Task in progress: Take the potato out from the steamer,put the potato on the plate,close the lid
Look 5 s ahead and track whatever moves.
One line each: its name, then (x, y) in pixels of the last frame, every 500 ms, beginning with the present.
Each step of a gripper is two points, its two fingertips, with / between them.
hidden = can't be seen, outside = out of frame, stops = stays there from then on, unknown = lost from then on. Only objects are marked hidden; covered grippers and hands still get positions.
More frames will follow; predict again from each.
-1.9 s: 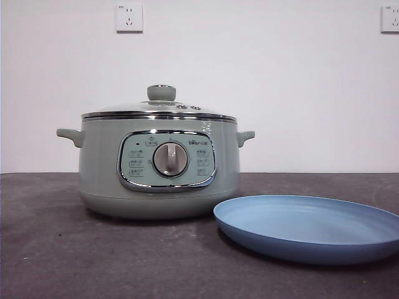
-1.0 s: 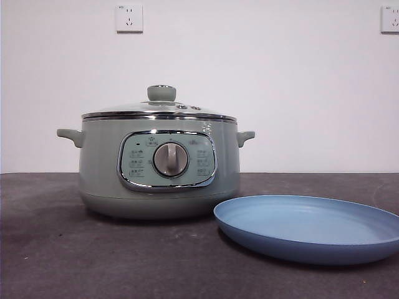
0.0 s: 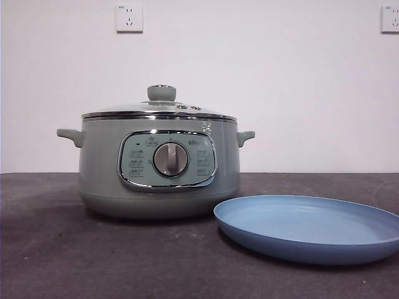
glass steamer lid with green knob: (160, 108) (160, 108) (160, 108) (160, 108) (160, 108) (160, 108) (160, 108) (159, 107) (135, 57) (74, 3) hidden
left gripper: outside outside outside (148, 84)/(182, 69) (149, 95)/(183, 84) (150, 101)/(180, 94) (152, 101)/(176, 96) (152, 100)/(174, 95) (125, 42)/(150, 38) outside outside
right gripper: outside outside outside outside outside outside outside outside outside (262, 0)/(295, 22) (165, 23)/(212, 61)

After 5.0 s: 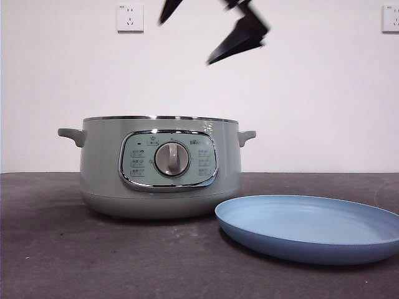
glass steamer lid with green knob: hidden hidden hidden hidden hidden hidden hidden (125, 31) (157, 90) (156, 99) (157, 104)
orange-brown potato: hidden hidden hidden (250, 27) (319, 135) (309, 209) stops
left gripper: outside outside outside outside outside outside outside outside (147, 77)/(172, 73) (149, 88)/(172, 84) (151, 95)/(173, 91)
right gripper: (160, 24)/(208, 63) (134, 141)/(196, 153) (155, 147)/(185, 152) (225, 24)/(266, 25) (286, 133)/(337, 123) (277, 203)/(326, 198) (268, 192)/(332, 195) (281, 87)/(343, 106) outside outside outside

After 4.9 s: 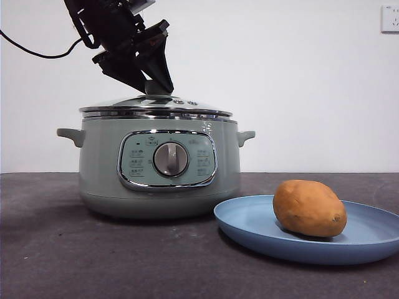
left gripper: (150, 94)/(172, 90) (154, 98)/(176, 94) (154, 101)/(177, 97) (150, 99)/(183, 94) (127, 44)/(161, 40) (110, 4)/(145, 0) outside outside outside outside outside

